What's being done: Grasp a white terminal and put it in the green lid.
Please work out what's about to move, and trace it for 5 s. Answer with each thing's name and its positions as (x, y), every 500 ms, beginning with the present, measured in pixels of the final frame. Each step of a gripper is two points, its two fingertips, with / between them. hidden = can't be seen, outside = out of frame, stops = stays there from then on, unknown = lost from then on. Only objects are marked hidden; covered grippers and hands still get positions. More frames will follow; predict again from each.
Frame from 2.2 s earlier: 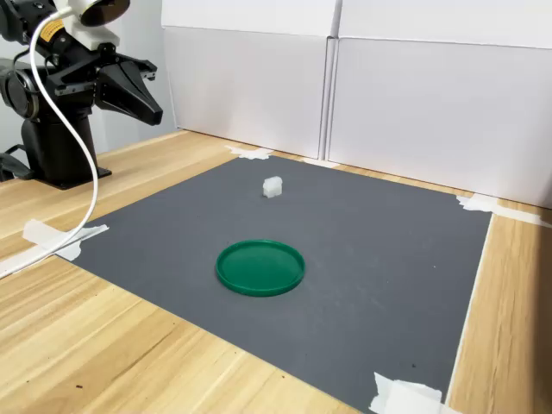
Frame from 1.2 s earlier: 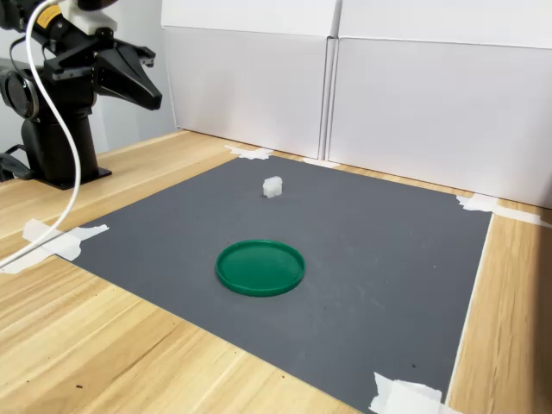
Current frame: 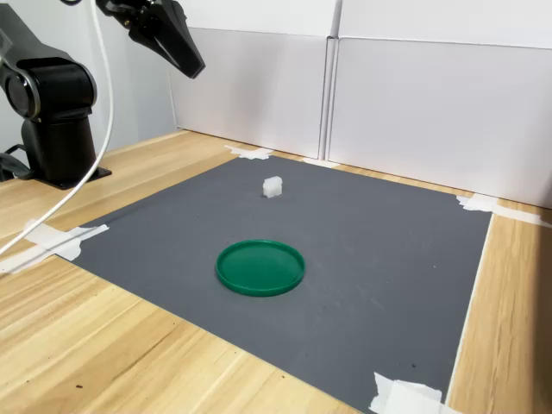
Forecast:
white terminal: (273, 186) (273, 186) (273, 186) (273, 186) (273, 186) (273, 186) (273, 186) (273, 186) (273, 186) (273, 186) (284, 167)
black robot gripper: (199, 71)/(198, 73) (234, 60)/(234, 63) (258, 67)/(260, 68) (263, 94)/(273, 95) (260, 107)/(280, 106) (259, 112)/(284, 113) (264, 124)/(290, 128) (263, 147)/(290, 152) (258, 173)/(285, 180) (261, 183)/(287, 191) (276, 167)/(295, 173)

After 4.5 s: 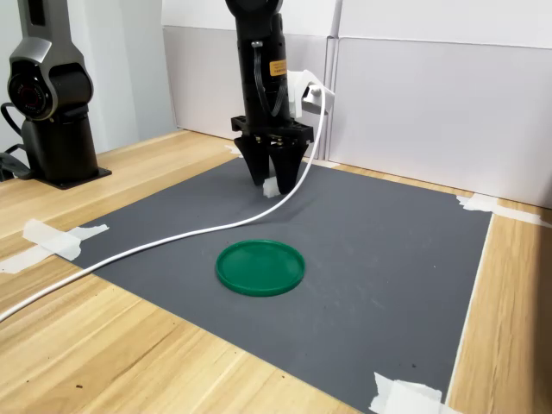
white terminal: (273, 186) (284, 167) (296, 148) (293, 149) (279, 168) (242, 218) (262, 225) (264, 244) (263, 252) stops
black robot gripper: (261, 183)/(287, 191) (276, 167)/(295, 173) (291, 151)/(303, 154) (291, 153)/(300, 156) (279, 172)/(285, 175) (243, 222)/(247, 228) (262, 228)/(267, 234) (264, 242)/(272, 250) (272, 218)/(281, 226) (291, 152)/(298, 155) (279, 19)/(284, 20)

